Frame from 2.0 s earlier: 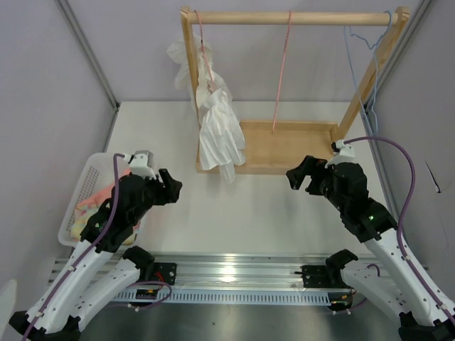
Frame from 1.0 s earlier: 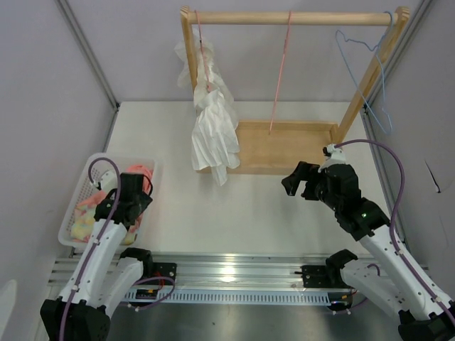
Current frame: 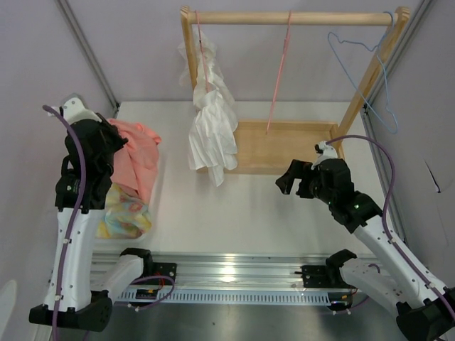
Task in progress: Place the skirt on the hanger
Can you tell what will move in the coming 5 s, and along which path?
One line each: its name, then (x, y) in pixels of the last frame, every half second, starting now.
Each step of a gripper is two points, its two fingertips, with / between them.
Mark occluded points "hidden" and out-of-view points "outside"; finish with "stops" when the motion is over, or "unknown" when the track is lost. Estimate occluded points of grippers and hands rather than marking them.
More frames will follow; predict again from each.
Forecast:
pink skirt: (131, 159) (145, 147) (174, 157) (212, 196) (264, 183) (275, 194) (265, 205) stops
robot's left gripper: (114, 127)/(114, 127) (118, 98)/(118, 98) (138, 99)/(138, 99) (207, 149)/(207, 149) (275, 135)/(275, 135) (255, 138)/(255, 138) (253, 183)/(259, 186) (239, 180)/(254, 188) (200, 201)/(214, 203) (195, 216)/(208, 215) (203, 207)/(215, 208)
robot's right gripper: (278, 181)/(300, 183) (275, 179)/(297, 181) (275, 176)/(297, 178) (274, 176)/(296, 178) (279, 167)/(301, 171) (300, 159)/(323, 167) (282, 172)/(303, 175) (269, 192)/(289, 192) (236, 208)/(253, 201) (229, 221)/(244, 214) (251, 246)/(268, 240)

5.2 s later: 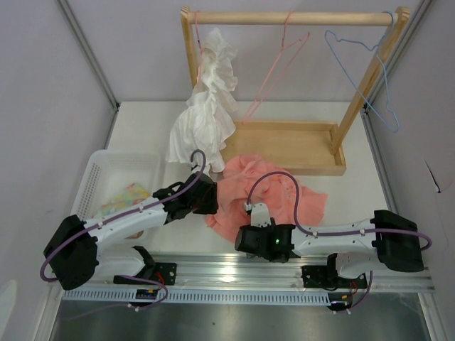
pink skirt: (264, 203) (264, 202) (267, 200) (273, 198) (276, 198) (276, 198) (276, 198) (276, 198) (277, 199) (279, 201) (281, 205)
robot's left gripper: (205, 205)/(217, 206) (206, 204)/(218, 205) (209, 203)/(221, 204) (221, 201)/(231, 205) (231, 226)/(241, 235) (252, 229)/(263, 237) (253, 220)/(265, 224) (258, 218)/(263, 220) (264, 221)/(265, 221) (270, 217)/(270, 217) (269, 219)/(269, 219)
robot's right gripper: (250, 246)/(266, 241) (244, 246)/(260, 243) (261, 229)/(261, 229) (289, 213)/(289, 213) (293, 205)/(293, 205) (290, 205)/(290, 205) (289, 206)/(289, 206) (290, 209)/(290, 209) (290, 210)/(290, 210) (281, 215)/(296, 214) (267, 231)/(276, 230)

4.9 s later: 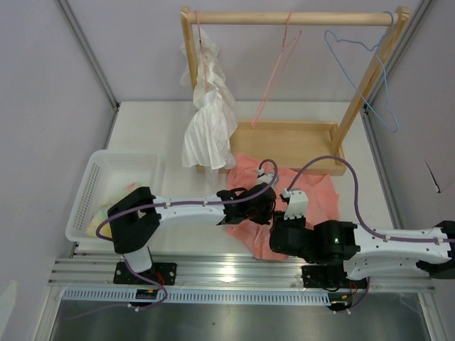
pink skirt: (281, 205) (281, 205) (281, 203) (281, 203) (282, 202) (282, 203) (282, 207) (278, 210) (311, 233) (298, 242) (291, 245)
pink wire hanger: (279, 72) (284, 72) (279, 72) (282, 72) (279, 72) (281, 72) (279, 72) (276, 71) (287, 72) (283, 72) (290, 72)
robot's left gripper: (270, 217)/(270, 217) (262, 221)/(262, 221) (270, 219)/(270, 219) (271, 217)/(271, 217) (273, 216)/(273, 216) (273, 216)/(273, 216) (273, 214)/(273, 214) (268, 169)/(268, 169) (236, 137)/(236, 137) (259, 199)/(259, 199) (252, 227)/(252, 227)
robot's right gripper: (271, 229)/(280, 228) (258, 229)/(265, 229) (257, 246)/(263, 245) (259, 242)/(266, 242) (256, 237)/(262, 237) (254, 234)/(257, 234) (260, 239)/(260, 239) (295, 197)/(295, 197) (336, 166)/(336, 166) (264, 219)/(264, 219) (278, 247)/(278, 247)

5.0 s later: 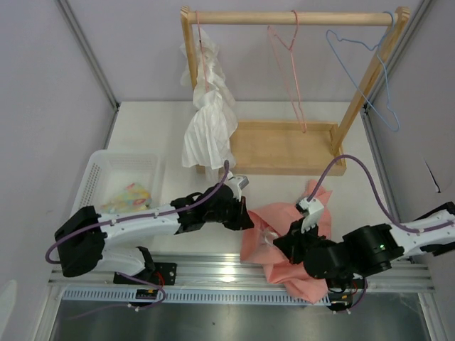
pink skirt: (291, 245) (289, 245) (290, 244) (292, 243) (292, 243) (288, 241) (276, 232) (257, 218) (251, 215) (247, 215) (244, 215)
robot's left gripper: (253, 226)/(253, 226) (254, 227)/(254, 227) (258, 218)/(264, 220) (264, 214)/(271, 216) (268, 220)/(268, 220) (257, 207)/(257, 207) (232, 192)/(232, 192) (204, 167)/(204, 167) (203, 185)/(203, 185) (214, 222)/(214, 222) (225, 218)/(227, 218)
robot's right gripper: (274, 240)/(274, 240) (286, 259)/(286, 259) (290, 250)/(290, 250) (299, 236)/(299, 236) (298, 237)/(298, 237) (298, 237)/(298, 237) (299, 209)/(299, 209) (302, 149)/(302, 149) (311, 174)/(311, 174) (307, 205)/(307, 205) (292, 216)/(292, 216)

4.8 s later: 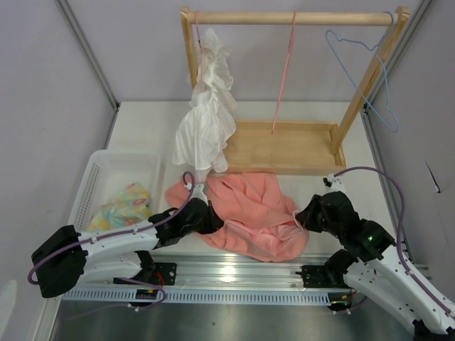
pink skirt: (243, 215) (245, 215) (240, 216) (238, 217) stops
robot's left gripper: (224, 223)/(224, 223) (226, 204)/(232, 205) (252, 240)/(253, 240) (242, 260)/(243, 261) (221, 258)/(223, 259) (217, 263)/(226, 268) (213, 253)/(221, 255) (214, 241)/(214, 241) (232, 236)/(232, 236) (232, 242)/(232, 242) (226, 248)/(230, 250)
robot's right gripper: (297, 216)/(297, 216) (290, 211)/(290, 211) (287, 207)/(287, 207) (287, 207)/(287, 207) (286, 208)/(286, 208) (283, 213)/(283, 213) (277, 216)/(277, 216) (276, 216)/(276, 216) (279, 207)/(279, 207) (271, 208)/(271, 208) (259, 222)/(259, 222)

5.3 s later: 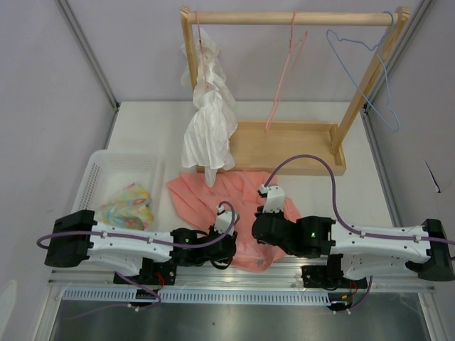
pink skirt: (235, 217) (235, 217) (235, 217) (235, 217) (235, 217) (238, 217) (245, 219) (245, 206) (246, 186) (253, 200) (254, 204)
robot's left gripper: (227, 247)/(234, 250) (226, 257)/(232, 261) (228, 253)/(237, 259) (228, 255)/(233, 258) (231, 255)/(231, 255) (232, 249)/(232, 249) (221, 223)/(221, 223) (210, 193)/(210, 193) (196, 157)/(196, 157) (197, 193)/(197, 193) (205, 205)/(205, 205)
robot's right gripper: (255, 226)/(255, 226) (254, 227)/(254, 227) (254, 227)/(254, 227) (254, 227)/(254, 227) (254, 226)/(254, 226) (270, 199)/(270, 199) (288, 172)/(288, 172) (316, 140)/(316, 140) (322, 113)/(322, 113) (316, 169)/(316, 169) (317, 194)/(317, 194)

